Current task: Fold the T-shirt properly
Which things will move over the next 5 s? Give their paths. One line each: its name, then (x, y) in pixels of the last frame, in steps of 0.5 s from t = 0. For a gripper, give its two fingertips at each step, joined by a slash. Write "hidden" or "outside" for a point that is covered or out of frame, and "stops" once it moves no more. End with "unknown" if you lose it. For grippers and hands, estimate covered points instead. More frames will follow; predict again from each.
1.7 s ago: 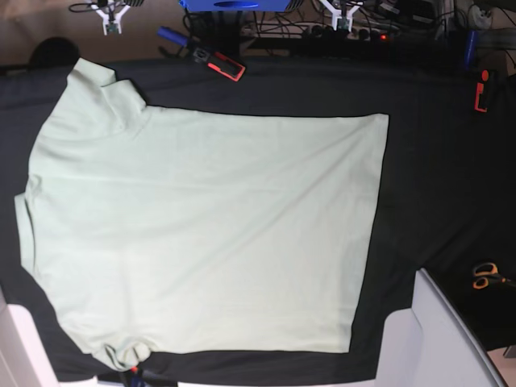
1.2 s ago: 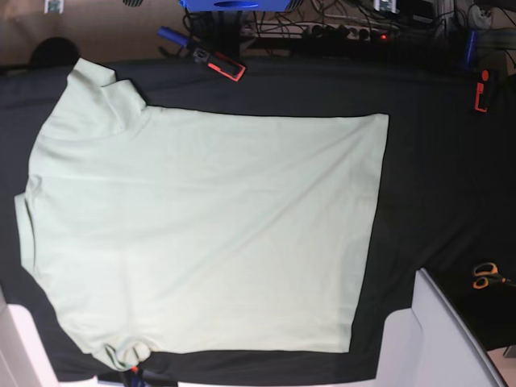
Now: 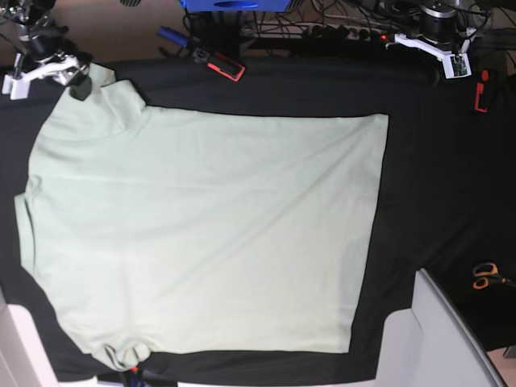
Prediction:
pale green T-shirt: (196, 225) (196, 225) (196, 225) (196, 225) (196, 225) (196, 225) (194, 224) (193, 231) (192, 243) (191, 259) (191, 265)
robot's left gripper: (431, 76)/(431, 76) (431, 79)/(430, 79) (437, 86)/(404, 93) (404, 108)/(375, 120) (372, 124)/(342, 132) (355, 123)/(354, 123) (349, 111)/(348, 112) (350, 131)/(349, 131) (349, 175)/(348, 175) (343, 195)/(342, 196) (339, 213)/(338, 213)
robot's right gripper: (88, 95)/(68, 83) (92, 92)/(75, 81) (92, 84)/(91, 84) (90, 83)/(89, 83) (90, 83)/(89, 83) (89, 83)/(89, 83) (81, 88)/(80, 88) (64, 116)/(63, 116) (50, 158)/(49, 157) (33, 190)/(32, 189) (51, 221)/(50, 221)

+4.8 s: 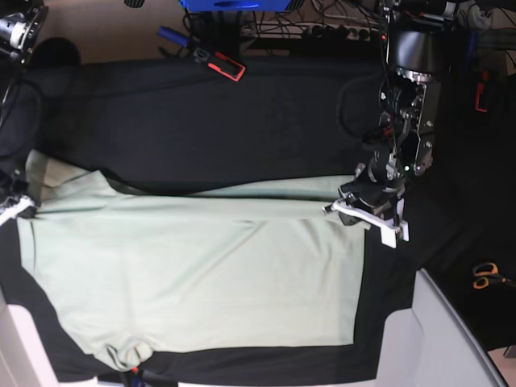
robot's left gripper: (344, 211)/(343, 212) (337, 213)/(336, 213) (344, 217)/(343, 217) (345, 222)/(344, 222) (348, 236)/(347, 237) (348, 238)/(346, 238) (349, 239)/(348, 239) (380, 258)/(347, 260) (378, 180)/(347, 188) (360, 166)/(335, 182) (367, 166)/(345, 186)
robot's right gripper: (34, 208)/(33, 208) (60, 220)/(59, 220) (66, 229)/(65, 228) (74, 252)/(73, 252) (77, 251)/(76, 251) (74, 266)/(73, 266) (90, 266)/(89, 266) (65, 268)/(36, 259) (25, 197)/(10, 174) (41, 185)/(27, 161) (55, 194)/(42, 172)

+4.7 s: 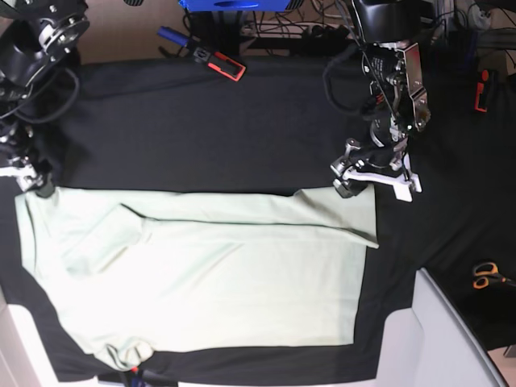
pale green T-shirt: (194, 269) (194, 269) (194, 269) (194, 269) (194, 269) (194, 269) (194, 269) (193, 262) (196, 244) (199, 224) (200, 208)
robot's left gripper: (365, 162)/(341, 180) (369, 172)/(347, 192) (387, 175)/(365, 196) (355, 193)/(330, 212) (355, 191)/(344, 201) (354, 192)/(352, 193) (354, 190)/(352, 191) (361, 182)/(359, 183) (369, 156)/(367, 157) (374, 135)/(373, 136) (376, 96)/(375, 97)
robot's right gripper: (52, 190)/(38, 168) (55, 194)/(42, 172) (52, 192)/(39, 170) (52, 192)/(39, 170) (51, 196)/(38, 174) (52, 220)/(43, 195) (50, 203)/(50, 202) (37, 194)/(36, 194) (39, 173)/(39, 172) (43, 151)/(43, 150) (41, 129)/(41, 129)

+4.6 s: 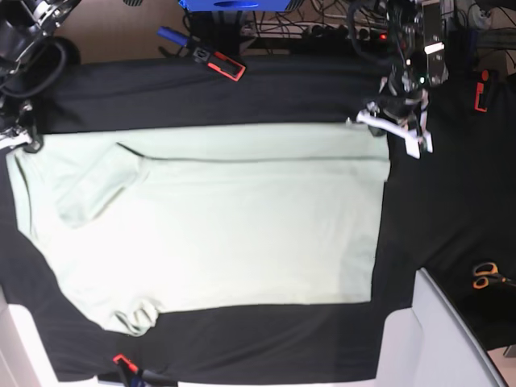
pale green T-shirt: (200, 219) (200, 206) (201, 192) (201, 180) (201, 175) (203, 170) (204, 167) stops
robot's left gripper: (375, 125)/(373, 125) (377, 93)/(375, 93) (377, 84)/(376, 85) (378, 70)/(377, 71) (382, 67)/(380, 67) (383, 61)/(381, 61) (384, 63)/(382, 63) (403, 57)/(389, 60) (482, 65)/(463, 74) (405, 85)/(405, 85) (397, 83)/(397, 83)
robot's right gripper: (40, 148)/(39, 147) (41, 126)/(41, 126) (37, 118)/(37, 118) (39, 108)/(38, 108) (40, 98)/(39, 98) (41, 96)/(40, 96) (48, 85)/(48, 85) (54, 88)/(42, 81) (19, 88)/outside (71, 97)/(71, 97) (101, 93)/(100, 93)

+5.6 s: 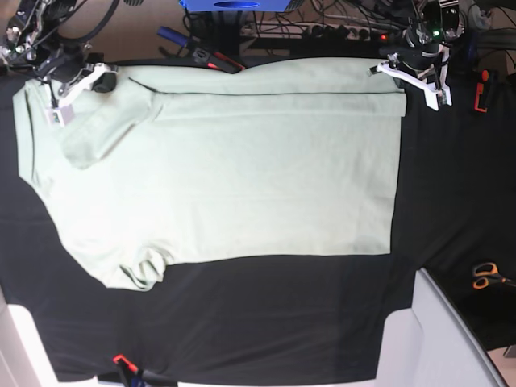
robot's left gripper: (396, 76)/(396, 76) (397, 76)/(396, 76) (402, 75)/(402, 75) (403, 75)/(403, 76) (403, 76)/(403, 76) (406, 81)/(406, 81) stops
robot's right gripper: (113, 82)/(113, 82) (131, 86)/(131, 86) (118, 94)/(118, 94) (122, 117)/(122, 117) (118, 160)/(118, 160) (83, 127)/(59, 114) (100, 109)/(83, 98) (127, 107)/(110, 98) (123, 124)/(123, 123) (139, 165)/(138, 165) (138, 188)/(137, 188)

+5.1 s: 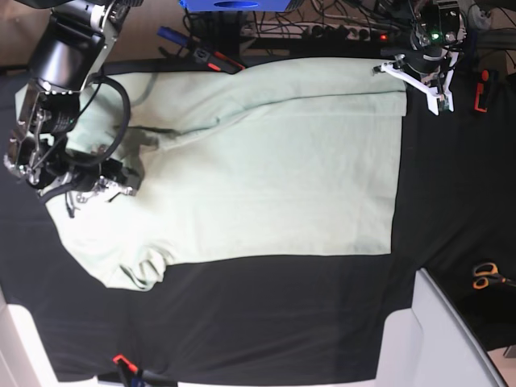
robot's left gripper: (407, 80)/(407, 80) (407, 80)/(407, 80) (431, 98)/(431, 98) (401, 97)/(401, 97) (410, 139)/(410, 139) (421, 169)/(418, 170) (427, 163)/(424, 164) (428, 164)/(424, 165) (443, 181)/(403, 197) (413, 236)/(371, 245) (408, 229)/(367, 237)
robot's right gripper: (138, 184)/(137, 184) (144, 214)/(119, 204) (51, 131)/(31, 125) (49, 86)/(34, 76) (20, 191)/(0, 191) (72, 232)/(42, 223) (82, 231)/(48, 223) (87, 232)/(75, 230) (79, 229)/(79, 229) (81, 227)/(80, 227) (75, 221)/(74, 221)

